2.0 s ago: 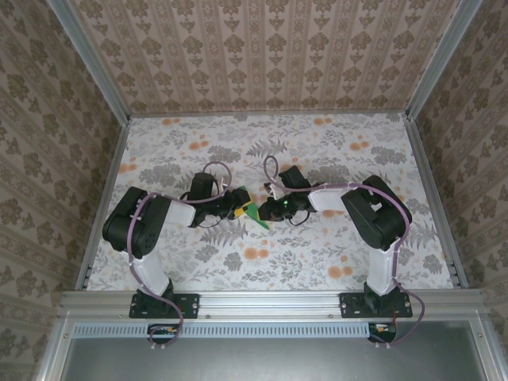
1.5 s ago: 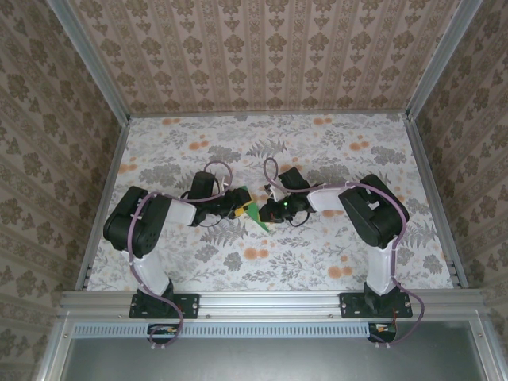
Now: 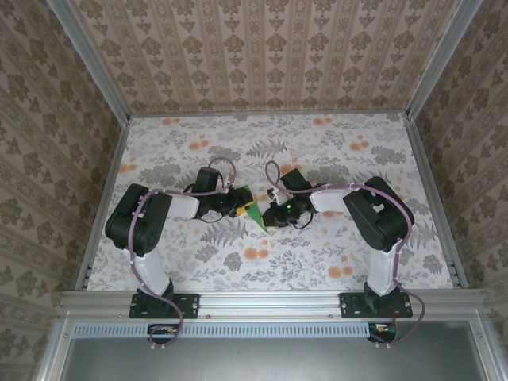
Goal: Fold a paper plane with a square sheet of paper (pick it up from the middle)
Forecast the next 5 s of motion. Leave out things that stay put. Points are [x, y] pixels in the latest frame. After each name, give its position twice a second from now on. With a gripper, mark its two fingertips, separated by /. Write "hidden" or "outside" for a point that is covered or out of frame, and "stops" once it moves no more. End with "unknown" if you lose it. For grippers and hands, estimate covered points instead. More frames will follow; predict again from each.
robot's left gripper: [248, 207]/[254, 201] [248, 208]/[254, 201] [248, 208]/[254, 201] [248, 208]/[253, 202] [247, 208]/[252, 203] [247, 208]/[250, 205] [246, 209]/[249, 206] [244, 208]/[248, 205] [253, 204]/[256, 202] [258, 214]/[260, 213] [257, 214]/[258, 213]
robot's right gripper: [262, 225]/[264, 226] [263, 227]/[265, 227] [266, 230]/[268, 231] [261, 218]/[262, 218] [254, 220]/[255, 220] [258, 222]/[259, 222] [262, 225]/[262, 225] [266, 229]/[266, 229] stops

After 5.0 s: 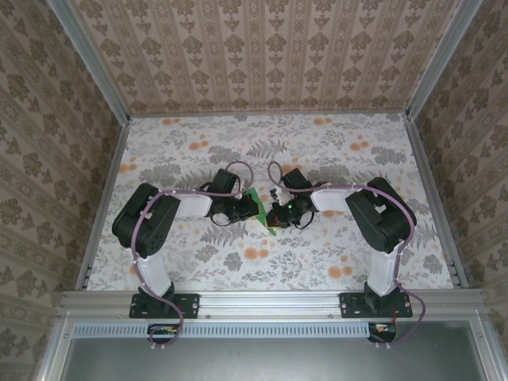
robot's left gripper: [257, 214]/[258, 213] [257, 214]/[257, 214] [258, 214]/[258, 214] [259, 207]/[260, 207] [244, 195]/[248, 194] [256, 207]/[259, 206] [251, 205]/[253, 205] [225, 189]/[228, 188] [244, 192]/[244, 192] [255, 204]/[255, 204] [233, 190]/[233, 190]

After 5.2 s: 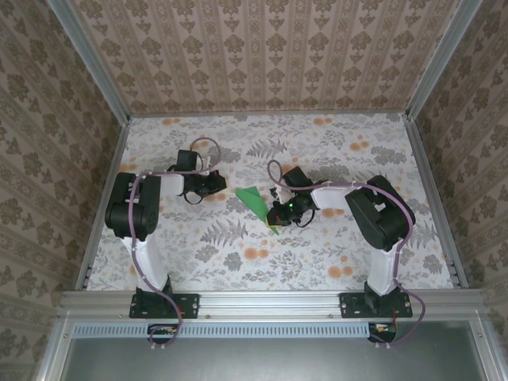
green paper plane: [256, 205] [260, 206] [260, 206] [260, 206] [262, 208] [262, 204] [266, 200] [266, 202] [261, 206] stops
robot's left gripper: [226, 186]/[226, 186] [218, 183]/[233, 178] [241, 199]/[265, 192] [251, 207]/[266, 201] [245, 214]/[250, 211] [250, 207]/[251, 207] [260, 188]/[260, 188] [252, 202]/[253, 202] [249, 206]/[249, 206] stops
robot's right gripper: [268, 226]/[268, 226] [265, 203]/[279, 205] [296, 189]/[316, 194] [298, 187]/[319, 192] [296, 191]/[315, 196] [295, 192]/[314, 198] [293, 186]/[309, 190] [271, 210]/[284, 209] [262, 213]/[277, 211] [260, 219]/[275, 216] [257, 218]/[269, 217]

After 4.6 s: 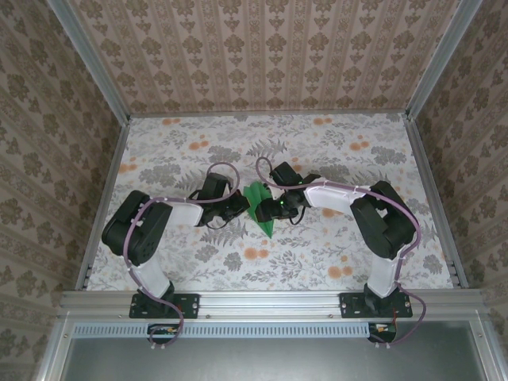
green paper plane: [260, 207] [260, 207] [260, 207] [260, 207] [268, 202] [277, 199] [281, 200] [279, 177] [277, 168] stops
robot's left gripper: [248, 206]/[248, 206] [248, 206]/[248, 206] [248, 206]/[248, 206] [248, 206]/[248, 206] [243, 208]/[250, 203] [214, 202]/[236, 190] [209, 206]/[232, 195] [196, 203]/[220, 191] [185, 190]/[211, 182] [131, 175]/[159, 161] [129, 192]/[157, 183]
robot's right gripper: [259, 219]/[274, 217] [258, 219]/[269, 218] [256, 215]/[267, 215] [258, 219]/[269, 217] [266, 215]/[268, 215] [282, 204]/[284, 203] [285, 210]/[288, 209] [280, 182]/[281, 182] [279, 177]/[283, 177] [291, 148]/[313, 148] [355, 167]/[383, 173]

